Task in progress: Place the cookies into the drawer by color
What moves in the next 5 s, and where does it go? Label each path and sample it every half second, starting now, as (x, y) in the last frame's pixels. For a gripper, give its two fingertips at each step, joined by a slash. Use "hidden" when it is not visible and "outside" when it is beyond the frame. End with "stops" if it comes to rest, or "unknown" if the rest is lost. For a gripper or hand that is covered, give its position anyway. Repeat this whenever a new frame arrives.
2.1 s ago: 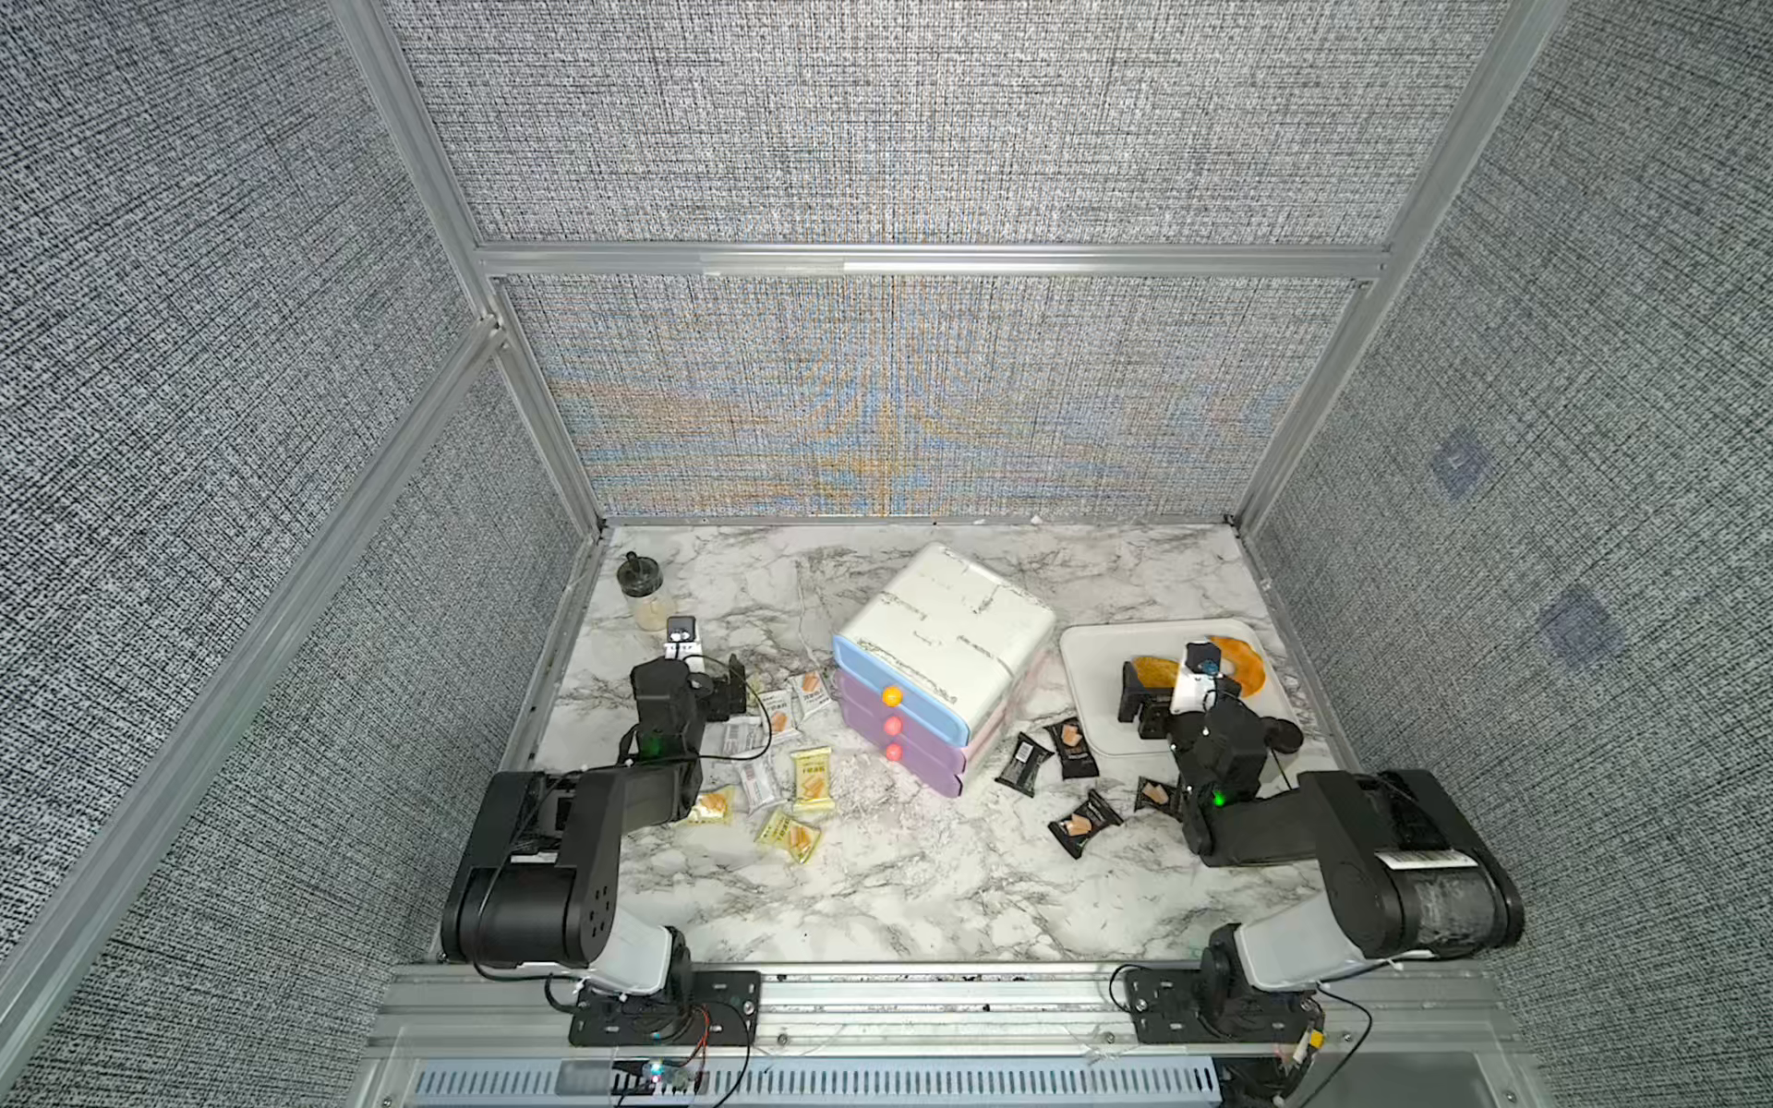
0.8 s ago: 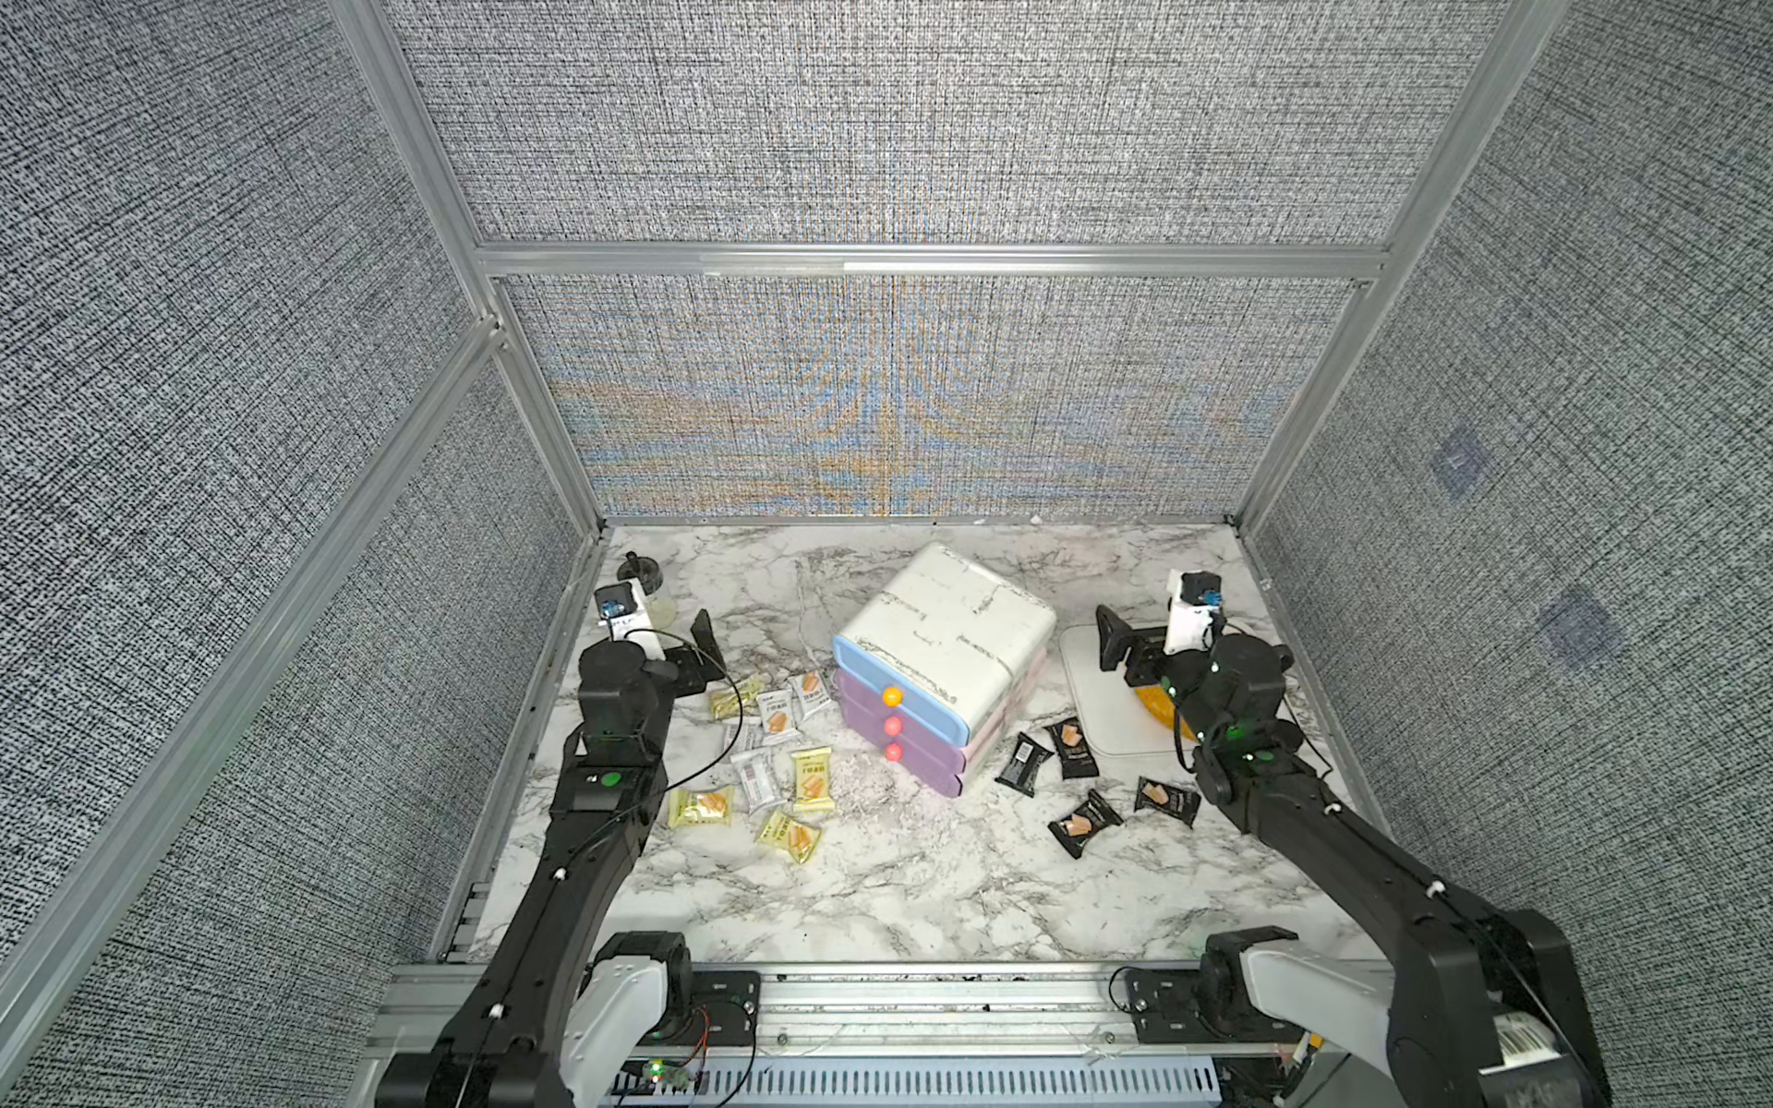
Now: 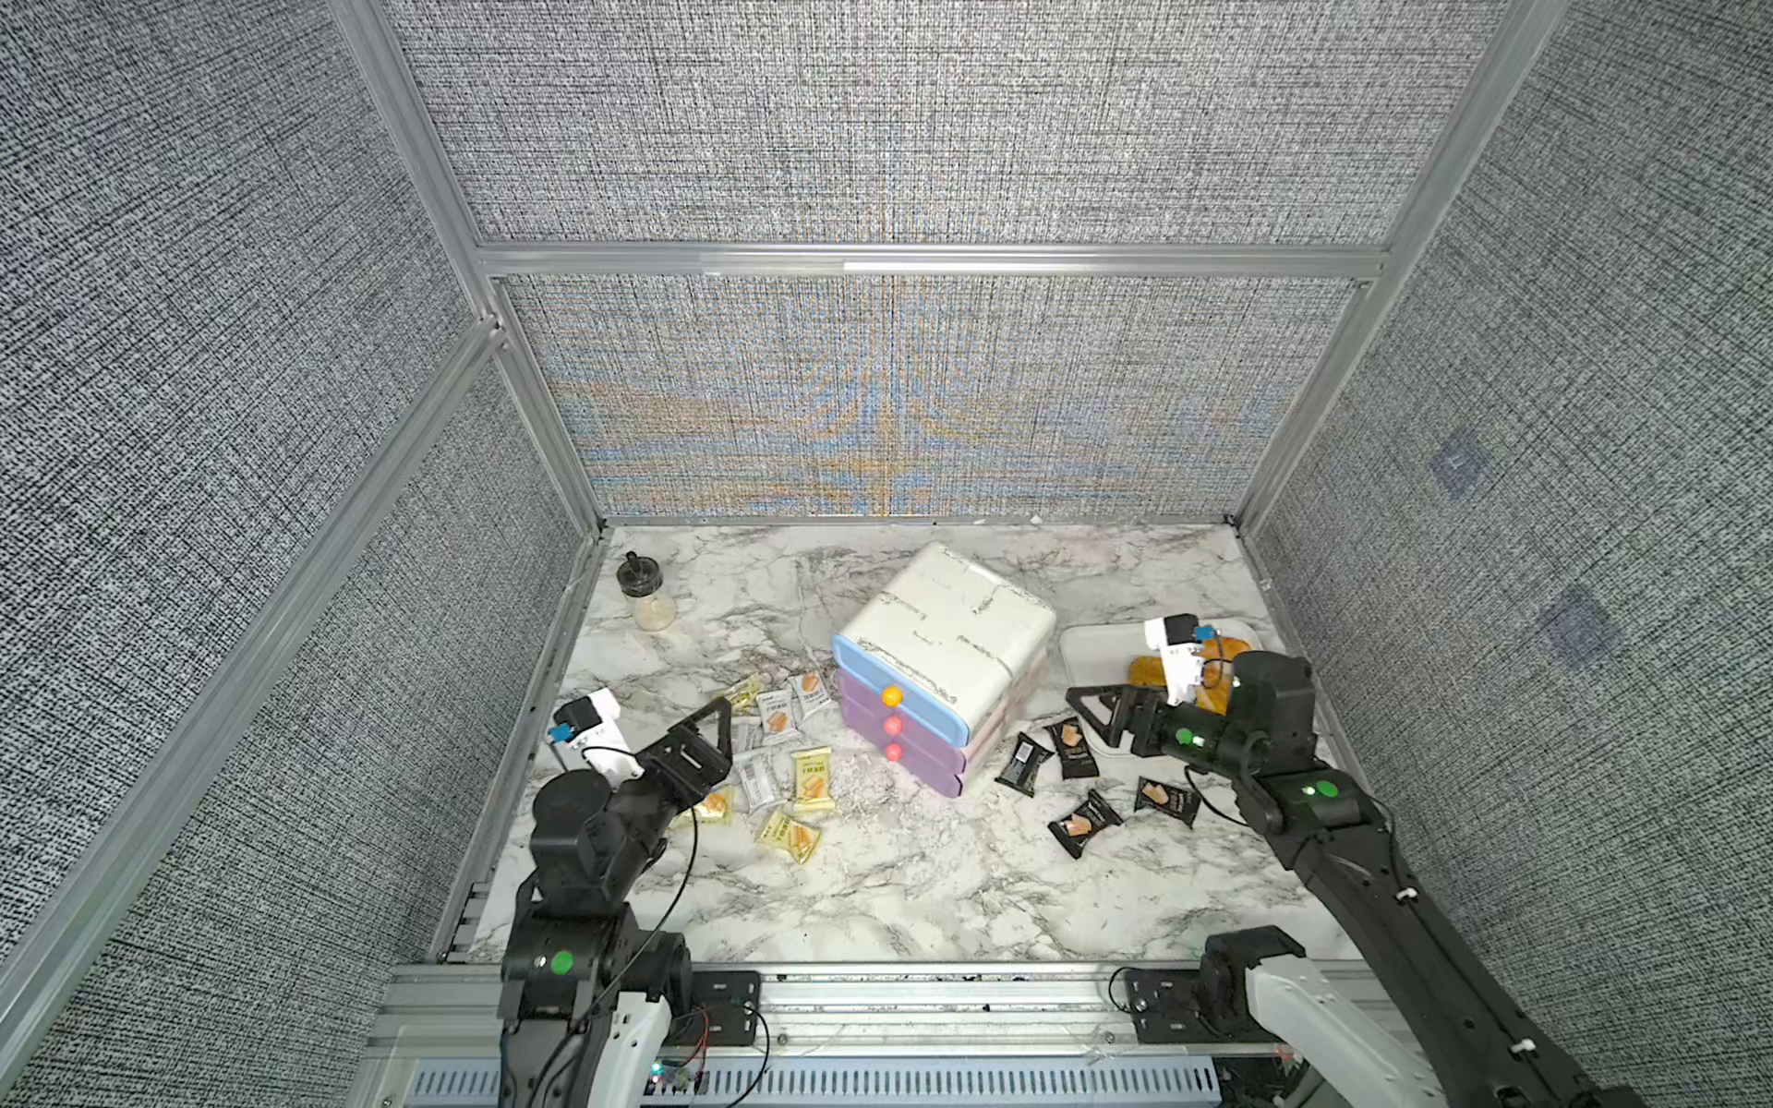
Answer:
white drawer cabinet: (942, 668) (942, 668) (911, 618) (914, 607) (916, 596) stops
blue drawer with orange knob: (939, 651) (939, 651) (909, 601) (912, 590) (916, 579) (917, 575) (917, 569) (908, 581) (896, 610) (883, 641) (880, 645)
robot's left gripper: (680, 734)/(727, 702) (766, 721)/(798, 685) (839, 718)/(879, 691) (867, 680)/(907, 658) (884, 652)/(914, 634) (880, 633)/(906, 618) (901, 628)/(919, 618) (894, 636)/(907, 629) (874, 658)/(888, 651) (852, 698)/(874, 686) (788, 741)/(843, 713)
robot's right gripper: (1068, 693)/(1099, 693) (991, 714)/(1018, 708) (973, 597)/(1004, 598) (1000, 569)/(1032, 573) (1013, 584)/(1052, 584) (969, 564)/(1009, 560) (945, 569)/(987, 562) (946, 578)/(989, 571) (948, 578)/(990, 571) (969, 575)/(1018, 569) (1013, 619)/(1076, 611)

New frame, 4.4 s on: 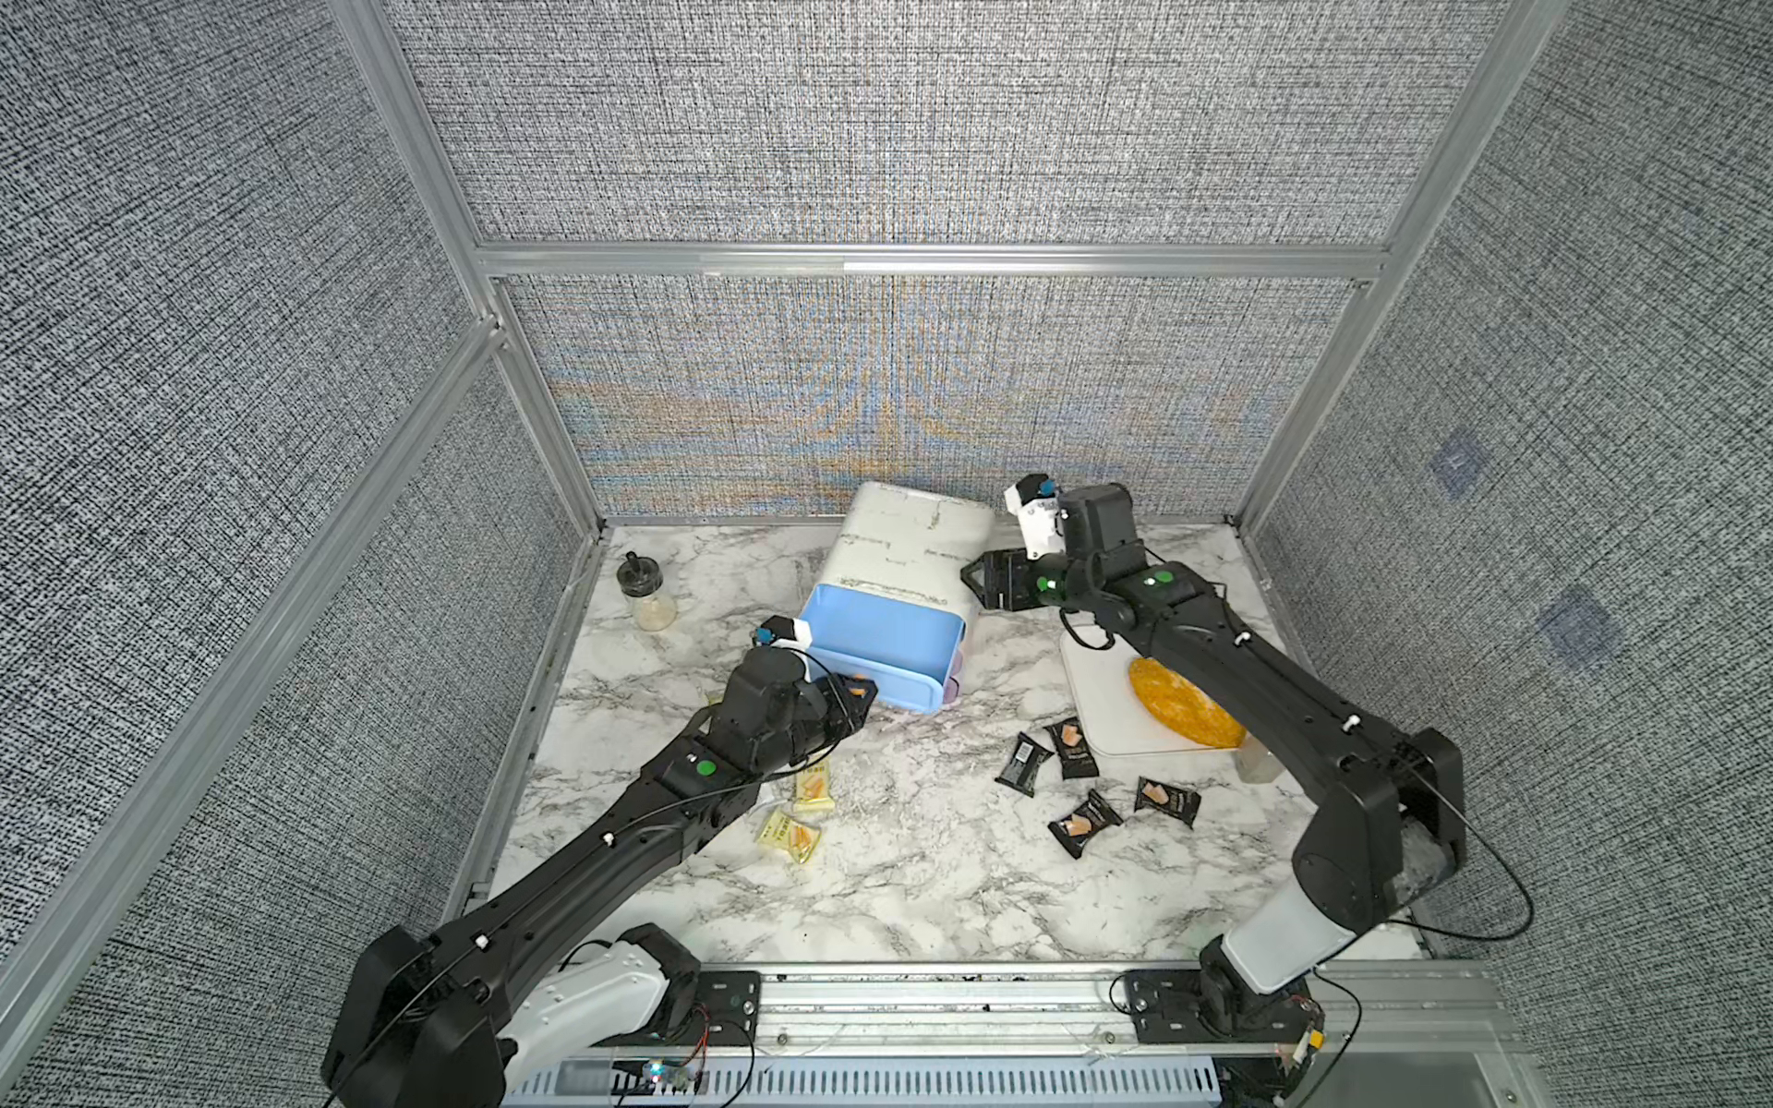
black cookie packet: (1083, 823) (1083, 823) (1083, 823) (1083, 823) (1083, 823) (1083, 823) hidden (1033, 729) (936, 620) (877, 642) (853, 651)
robot's left gripper: (859, 693)/(873, 686) (803, 728)/(854, 702) (751, 801)/(811, 771) (755, 831)/(814, 799) (755, 835)/(811, 802) (756, 831)/(812, 798) (756, 831)/(811, 798) (756, 831)/(810, 797) (760, 828)/(814, 795) (776, 823)/(830, 795) (821, 824)/(887, 817)
robot's right gripper: (963, 573)/(1008, 567) (1003, 605)/(1064, 596) (1041, 707)/(1107, 706) (1053, 781)/(1115, 788) (1071, 811)/(1125, 828) (1054, 808)/(1103, 823) (1067, 807)/(1086, 810) (1020, 709)/(1039, 709) (926, 614)/(946, 609) (927, 627)/(991, 610) (1028, 683)/(1098, 683)

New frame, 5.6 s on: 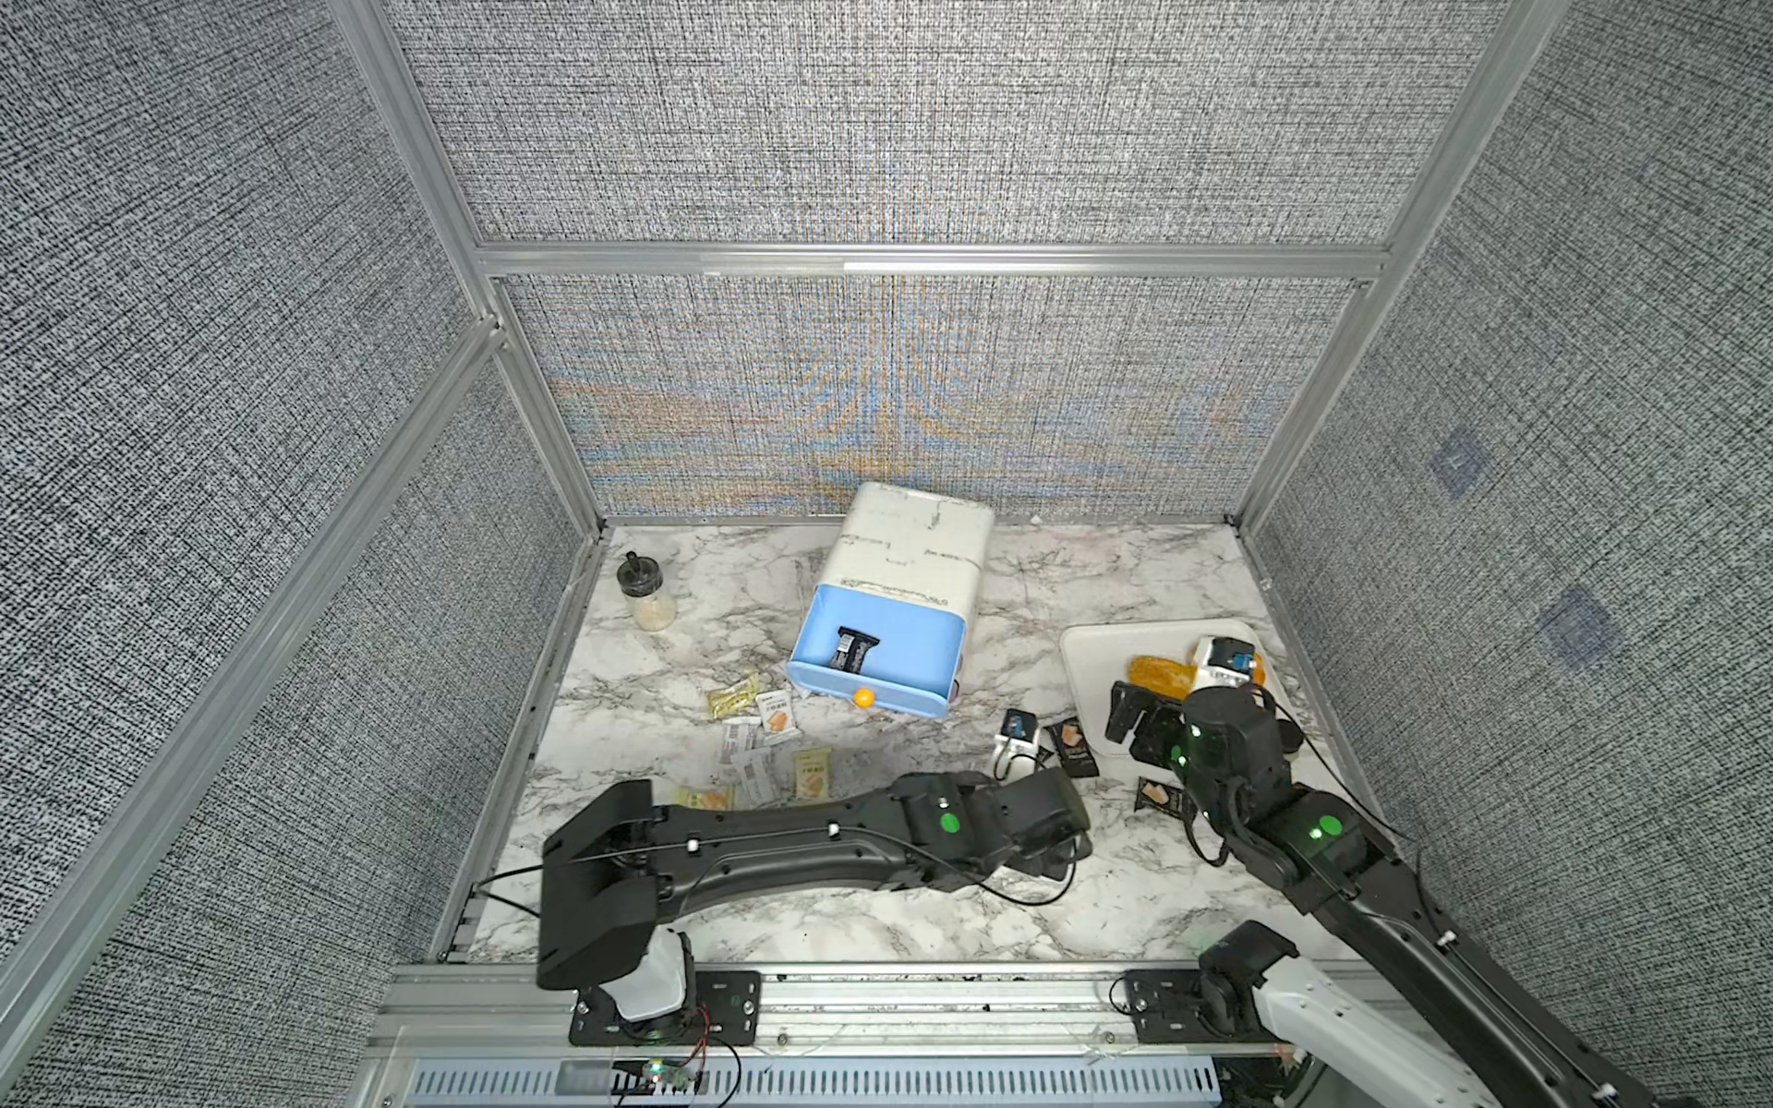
robot's left gripper: (979, 799)/(1060, 825) (1022, 772)/(1083, 803) (1033, 750)/(1073, 773) (1011, 749)/(1053, 772) (1015, 764)/(1041, 778) (1029, 750)/(1055, 763) (1006, 695)/(1034, 708) (941, 641)/(970, 650) (898, 626)/(963, 644) (857, 675)/(933, 687) (769, 754)/(842, 749)
robot's right gripper: (1116, 686)/(1190, 708) (1154, 701)/(1222, 737) (1163, 728)/(1220, 774) (1166, 740)/(1221, 792) (1171, 745)/(1224, 800) (1168, 752)/(1222, 807) (1160, 756)/(1216, 809) (1153, 754)/(1208, 805) (1137, 753)/(1193, 797) (1078, 750)/(1116, 762) (1038, 746)/(1078, 747)

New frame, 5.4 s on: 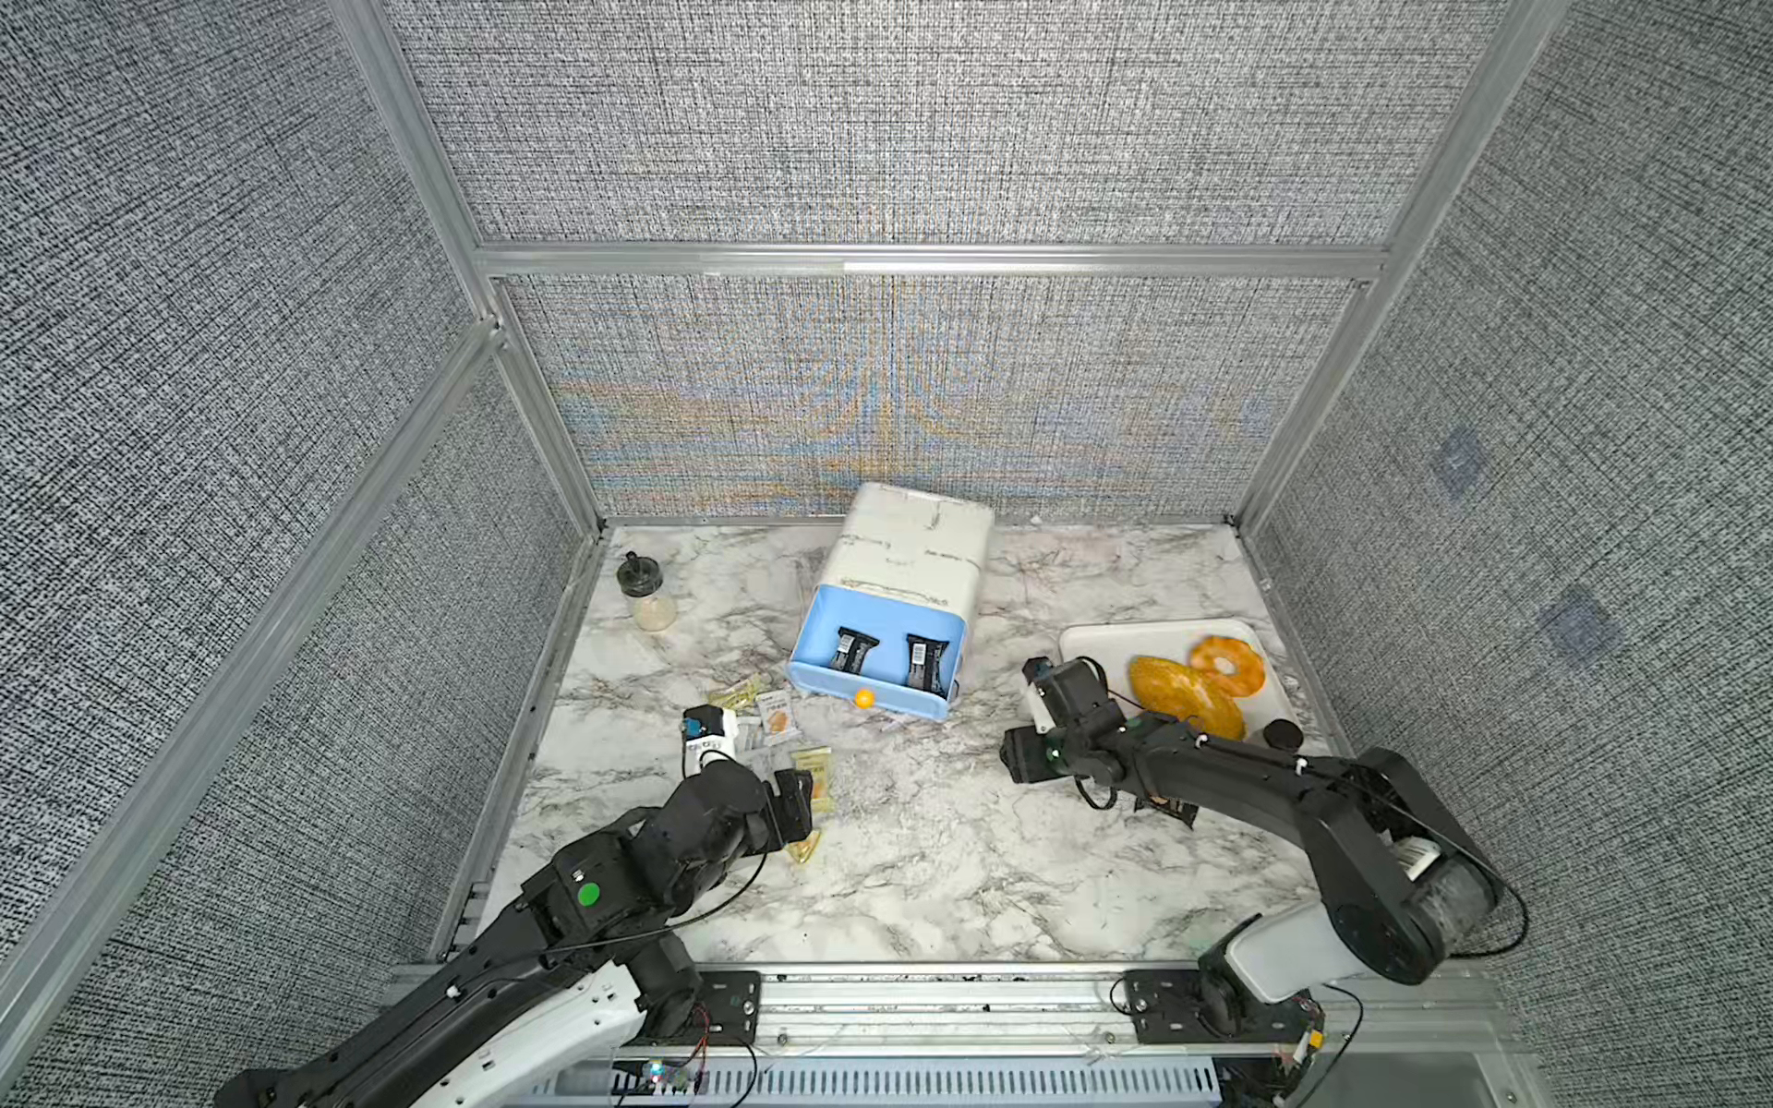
black cookie packet: hidden hidden hidden hidden (1033, 740) (992, 654) (902, 612) (889, 656) stops
robot's left gripper: (741, 793)/(810, 779) (742, 793)/(812, 778) (740, 808)/(814, 791) (739, 814)/(811, 795) (738, 811)/(810, 791) (735, 810)/(807, 789) (744, 803)/(816, 785) (811, 793)/(879, 779) (865, 799)/(935, 799) (861, 809)/(932, 806) (846, 812)/(915, 805)
robot's right gripper: (1003, 758)/(1042, 751) (996, 776)/(1060, 764) (1003, 784)/(1064, 779) (1026, 784)/(1053, 781) (1015, 733)/(1043, 730) (975, 648)/(1003, 642) (881, 605)/(906, 596) (876, 632)/(933, 608) (998, 718)/(1065, 711) (1097, 736)/(1165, 759) (1135, 766)/(1194, 801)

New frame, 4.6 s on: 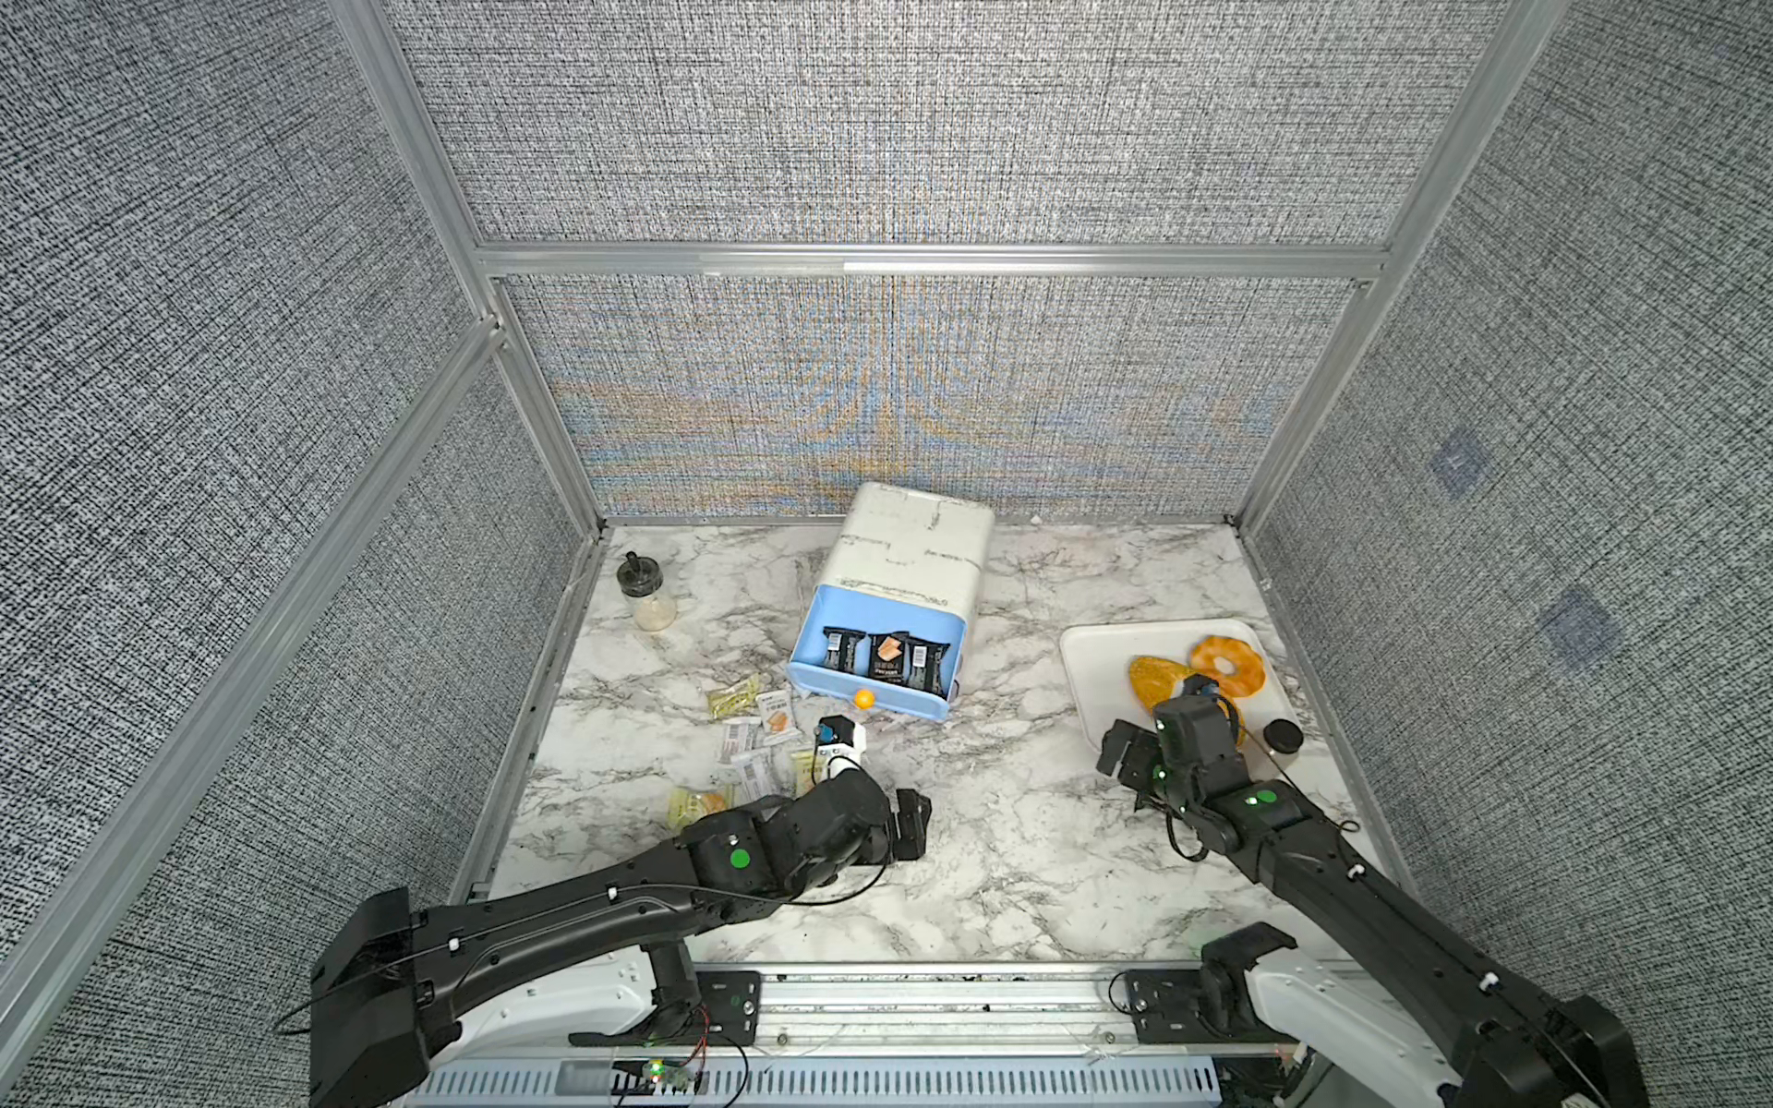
black cookie packet: (1166, 801) (1144, 798) (1088, 797) (1048, 802) (1037, 805) (1026, 809) (1021, 810) (1018, 811) hidden hidden hidden
robot's left gripper: (858, 810)/(928, 806) (844, 812)/(914, 806) (836, 817)/(906, 810) (833, 815)/(903, 808) (844, 817)/(914, 810) (940, 824)/(996, 831) (997, 811)/(1038, 824) (1003, 807)/(1028, 816) (1026, 810)/(1029, 812) (1023, 769)/(1026, 771) (953, 689)/(957, 690)
robot's right gripper: (1106, 737)/(1174, 763) (1129, 768)/(1186, 802) (1048, 779)/(1097, 792) (1041, 765)/(1089, 772) (1004, 827)/(1045, 824) (1093, 749)/(1138, 770) (1126, 748)/(1170, 775) (1127, 752)/(1171, 779) (1125, 753)/(1169, 779) (1121, 762)/(1164, 788) (1101, 762)/(1144, 783)

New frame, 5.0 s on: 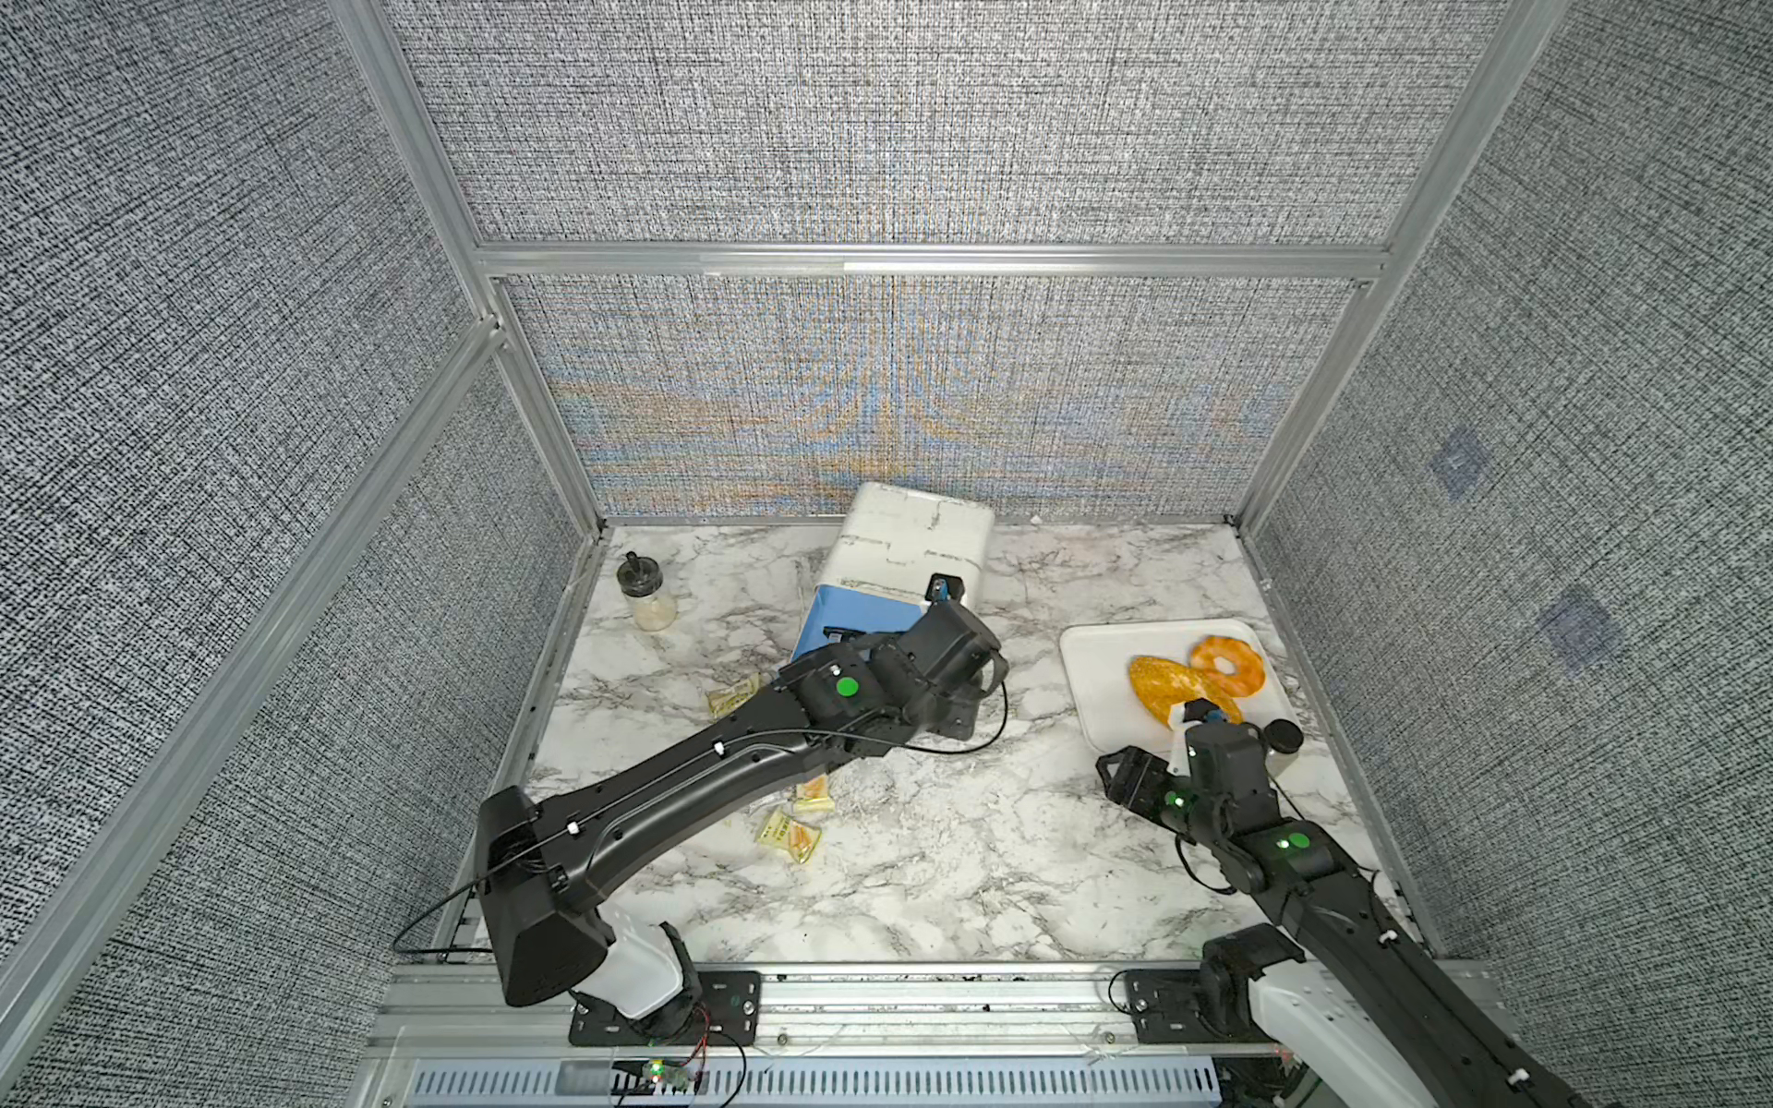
blue drawer with orange knob: (878, 648) (878, 648) (878, 648) (878, 648) (878, 648) (881, 644) (900, 611) (920, 579) stops
robot's left gripper: (948, 684)/(952, 684) (903, 648)/(929, 652) (830, 684)/(900, 689) (782, 752)/(851, 745) (823, 749)/(833, 746) (851, 706)/(853, 705) (878, 664)/(880, 663) (900, 629)/(903, 628) (884, 645)/(904, 635) (875, 688)/(900, 669) (906, 669)/(920, 650)
robot's right gripper: (1099, 762)/(1142, 783) (1067, 765)/(1110, 778) (1048, 720)/(1094, 727) (1005, 618)/(1043, 622) (935, 554)/(956, 555) (916, 568)/(932, 568) (917, 571)/(933, 571) (936, 549)/(969, 550) (984, 585)/(1024, 585) (1005, 642)/(1048, 642) (1032, 659)/(1076, 661)

